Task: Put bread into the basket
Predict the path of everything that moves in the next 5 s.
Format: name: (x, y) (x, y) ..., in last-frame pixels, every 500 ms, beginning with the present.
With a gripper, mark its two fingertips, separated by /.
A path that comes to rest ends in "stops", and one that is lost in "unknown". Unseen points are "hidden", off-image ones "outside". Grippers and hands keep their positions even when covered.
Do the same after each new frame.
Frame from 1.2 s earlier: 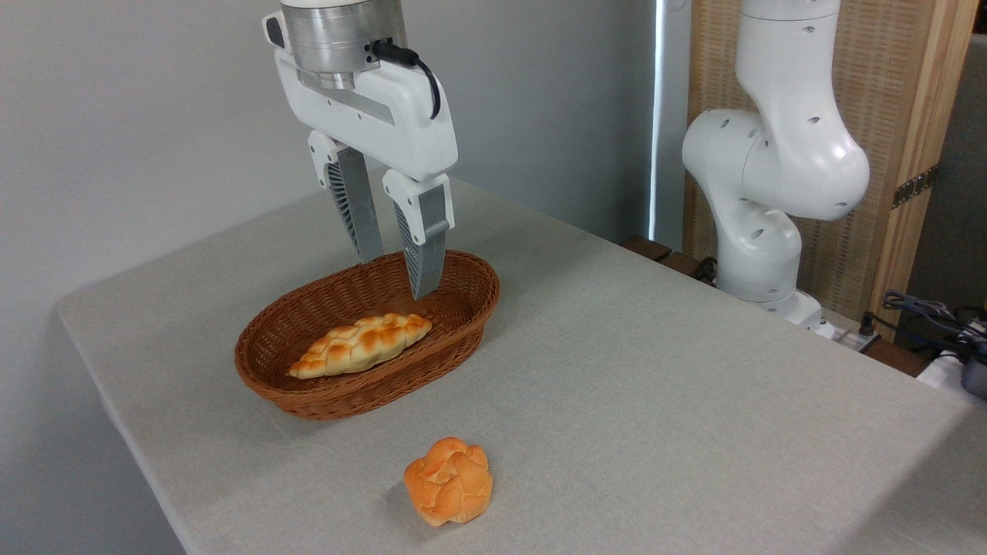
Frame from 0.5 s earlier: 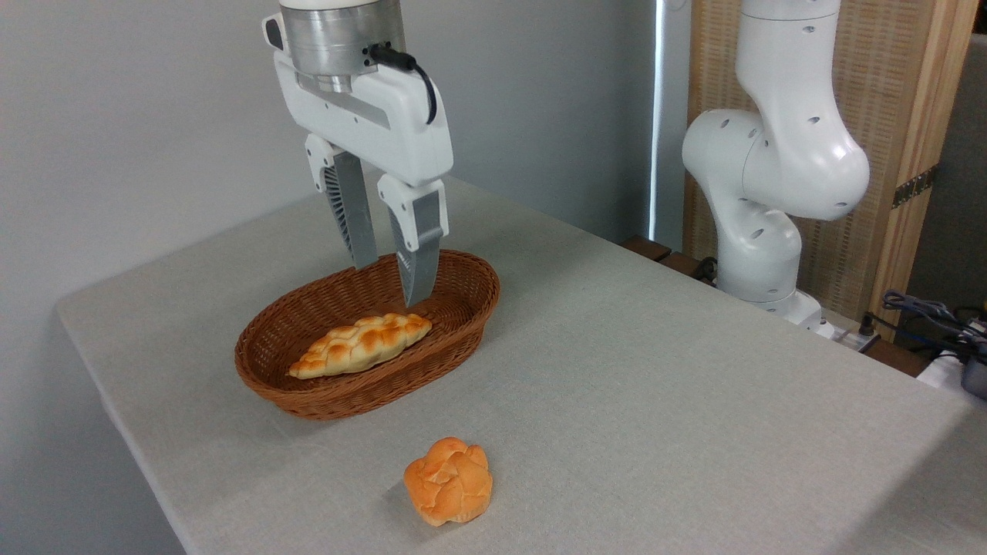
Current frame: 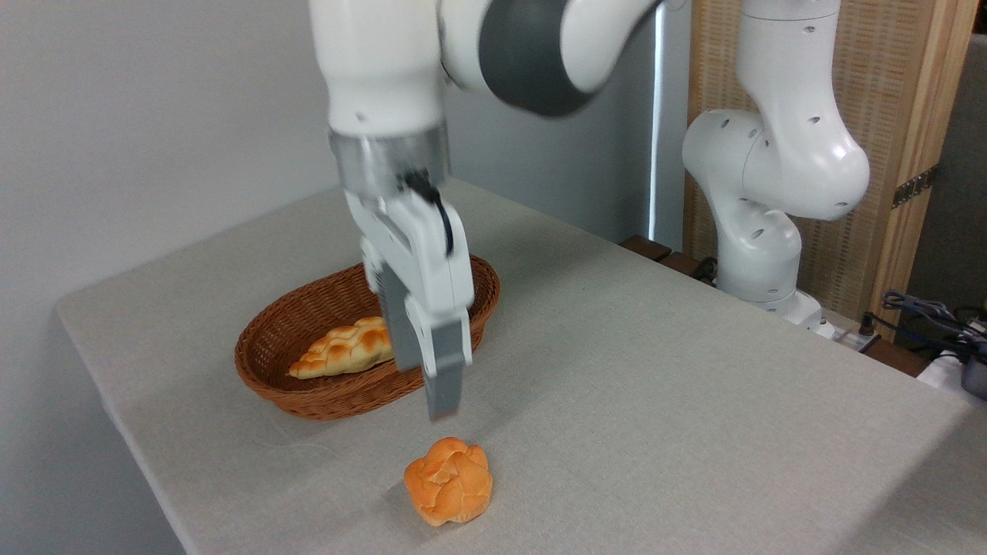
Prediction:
round orange bread roll: (449, 481) (449, 481) (449, 483) (451, 481) (453, 479) (455, 478) (457, 479) (460, 479) (436, 393) (413, 307) (401, 272)
white gripper with grey fingers: (409, 368)/(443, 418) (450, 444)/(473, 495) (452, 453)/(473, 503) (447, 451)/(471, 500) (443, 448)/(468, 497) (446, 452)/(470, 499) (453, 460)/(474, 502) (461, 469)/(478, 506) (437, 381)/(451, 411) (414, 294)/(424, 316) (403, 257)/(410, 277)

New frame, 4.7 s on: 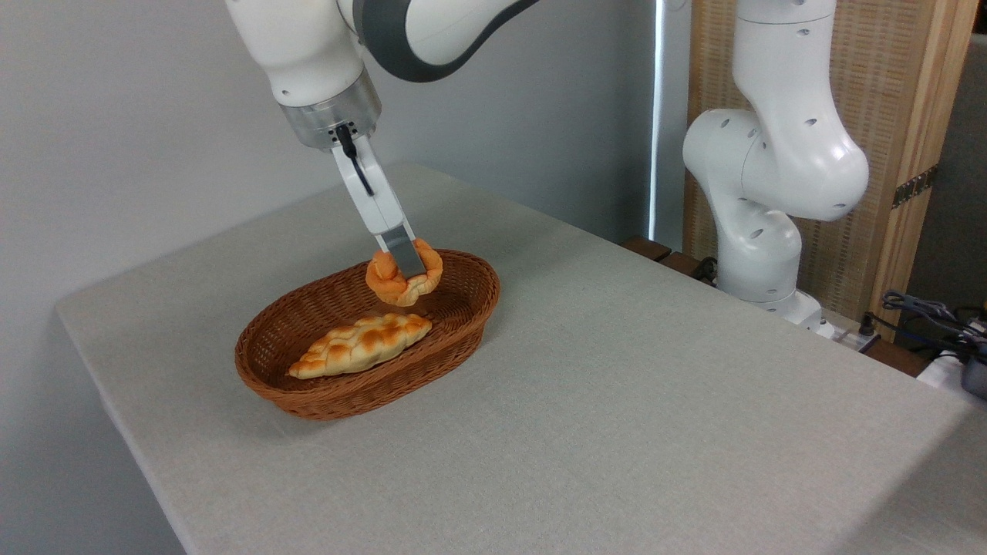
round orange bread roll: (404, 273) (399, 271) (398, 275) (400, 285) stops
white gripper with grey fingers: (404, 259)/(413, 277) (403, 256)/(408, 277) (405, 259)/(407, 284) (398, 259)/(403, 290) (370, 245)/(385, 280) (342, 231)/(368, 269) (347, 245)/(386, 276) (359, 242)/(404, 273) (381, 251)/(427, 277) (385, 255)/(434, 283) (389, 259)/(441, 288)

